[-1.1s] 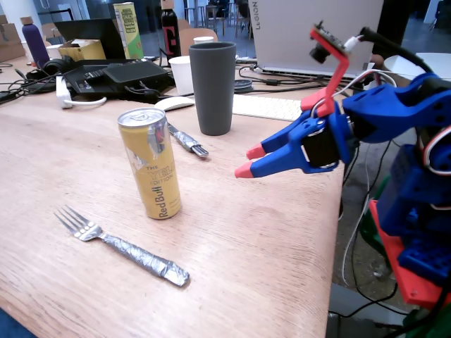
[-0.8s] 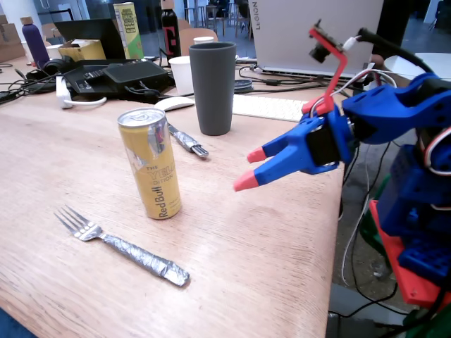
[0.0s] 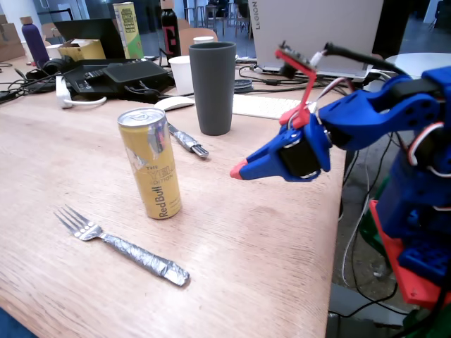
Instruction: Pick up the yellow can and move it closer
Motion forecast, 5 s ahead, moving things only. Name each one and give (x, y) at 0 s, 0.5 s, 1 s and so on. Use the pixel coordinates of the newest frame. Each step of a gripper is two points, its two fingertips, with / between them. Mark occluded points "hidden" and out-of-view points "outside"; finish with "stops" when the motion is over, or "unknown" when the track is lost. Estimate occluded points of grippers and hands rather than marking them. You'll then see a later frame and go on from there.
yellow Red Bull can: (152, 164) (152, 164) (152, 164) (152, 164) (152, 164) (152, 164) (152, 164) (152, 164) (155, 163) (178, 158) (213, 144)
blue gripper with red tips: (230, 175)/(233, 170) (213, 168)/(216, 162) (209, 170)/(212, 166) (199, 169)/(202, 166) (191, 172)/(195, 168) (176, 178)/(186, 159) (156, 185)/(177, 144) (125, 188)/(151, 138) (122, 176)/(139, 146) (148, 172)/(161, 143) (183, 158)/(194, 131)

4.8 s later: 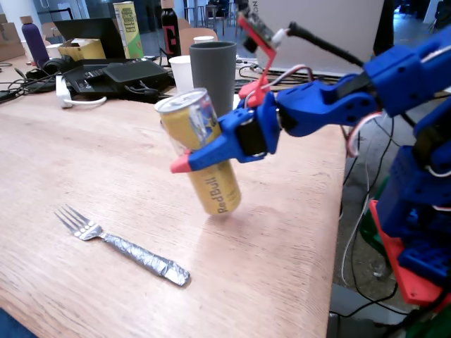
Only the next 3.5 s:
yellow Red Bull can: (200, 153) (228, 134) (248, 129) (262, 152) (269, 171) stops
blue gripper with red tips: (171, 168)/(181, 139) (197, 146)/(209, 120) (215, 137)/(226, 113) (229, 157)/(239, 130) (236, 179)/(245, 150) (236, 181)/(245, 151) stops

